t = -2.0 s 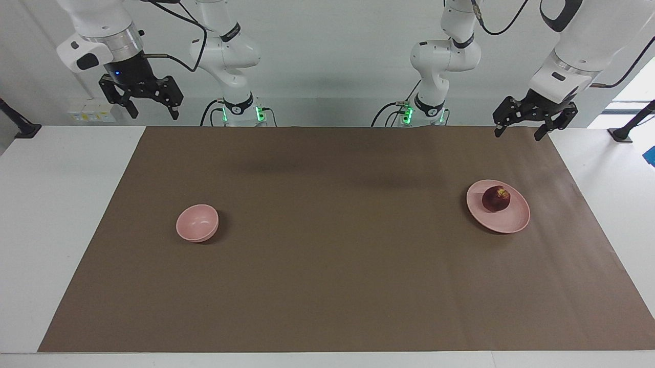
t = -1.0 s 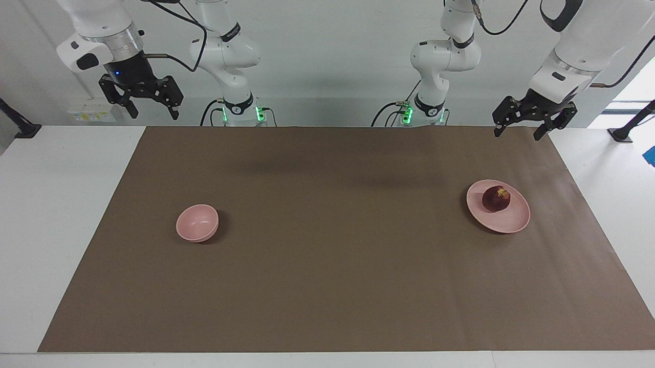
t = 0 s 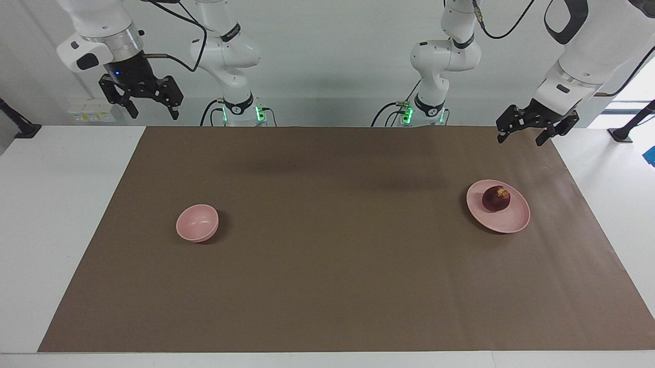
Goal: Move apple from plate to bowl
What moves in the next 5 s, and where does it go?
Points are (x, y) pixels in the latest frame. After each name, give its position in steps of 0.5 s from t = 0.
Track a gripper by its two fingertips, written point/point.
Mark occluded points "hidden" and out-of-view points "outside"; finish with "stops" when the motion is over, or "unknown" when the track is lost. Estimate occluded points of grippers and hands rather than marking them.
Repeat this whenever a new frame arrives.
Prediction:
robot's left gripper: (502, 141)/(538, 143) (514, 157)/(548, 159) (508, 175)/(540, 176) (505, 189)/(534, 189) (495, 202)/(522, 201) (488, 204)/(514, 203) (485, 203)/(510, 202) stops

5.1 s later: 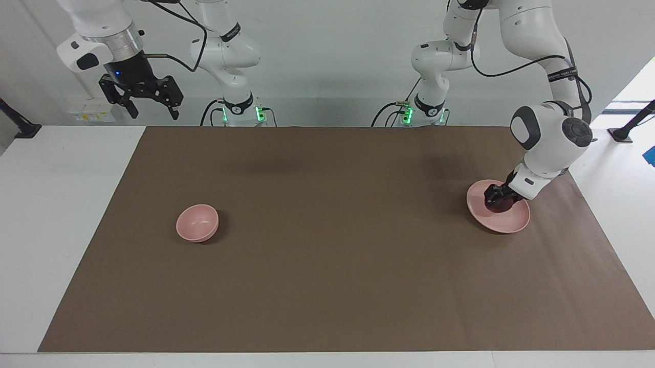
red apple: (498, 199) (502, 186) (484, 173) (449, 167) (426, 157) (390, 146) (353, 129) (321, 141) (303, 142) (282, 135) (275, 134)
robot's left gripper: (489, 205)/(510, 204) (492, 190)/(514, 190) (471, 177)/(493, 178) (439, 169)/(459, 169) (421, 164)/(436, 160) (382, 153)/(396, 147) (349, 137)/(360, 129) (319, 155)/(323, 137) (300, 154)/(301, 133) (281, 148)/(281, 127) (274, 146)/(272, 125)
robot's right gripper: (137, 115)/(175, 117) (137, 115)/(175, 117) (137, 115)/(175, 117) (148, 116)/(185, 116) (183, 119)/(217, 115) (217, 125)/(245, 114) (245, 131)/(262, 117) (268, 131)/(274, 120) (270, 143)/(276, 132) stops

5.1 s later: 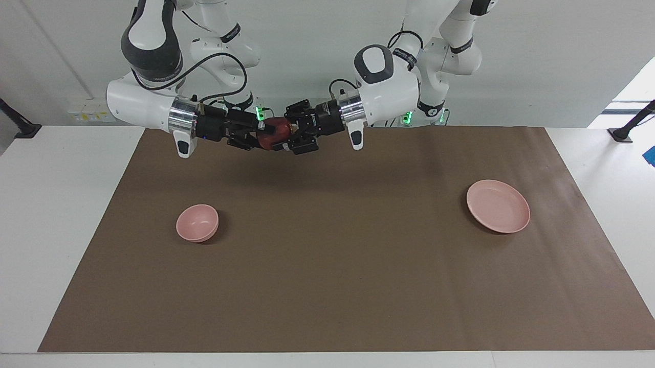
red apple: (274, 134) (269, 132) (266, 129) (266, 131) (266, 132) (266, 133) (264, 135) (235, 161) (208, 180) (195, 195) (193, 208)
robot's left gripper: (273, 146)/(271, 126) (268, 144)/(265, 124) (265, 141)/(262, 121) (266, 144)/(263, 123) (266, 145)/(263, 125) (267, 146)/(264, 126) (267, 147)/(264, 122) (272, 148)/(274, 126) (313, 168)/(323, 150) (346, 177)/(358, 163) (355, 173)/(371, 161)
robot's right gripper: (271, 146)/(276, 132) (271, 145)/(276, 132) (269, 141)/(273, 126) (269, 136)/(272, 121) (268, 137)/(272, 123) (269, 138)/(273, 125) (267, 140)/(272, 127) (234, 161)/(246, 152) (196, 183)/(217, 179) (181, 194)/(210, 190) (177, 220)/(207, 215)

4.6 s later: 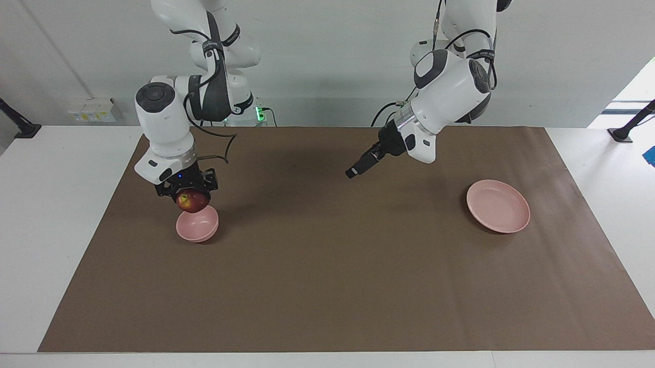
red apple: (192, 198) (194, 212) (194, 224) stops
robot's left gripper: (348, 175)/(362, 162) (362, 173)/(379, 161) (427, 174)/(446, 167) (476, 172)/(504, 174) (504, 159)/(538, 163) (512, 141)/(547, 142) (507, 139)/(544, 140) (508, 146)/(544, 147) (508, 144)/(544, 145) (507, 142)/(543, 143) (505, 130)/(540, 132)
robot's right gripper: (178, 200)/(207, 196) (179, 223)/(208, 219) (179, 227)/(207, 223) (180, 229)/(208, 226) (182, 228)/(209, 225) (183, 225)/(210, 223) (179, 225)/(210, 222) (169, 206)/(203, 205) (153, 157)/(191, 156) (133, 117)/(173, 117) (140, 119)/(179, 119)

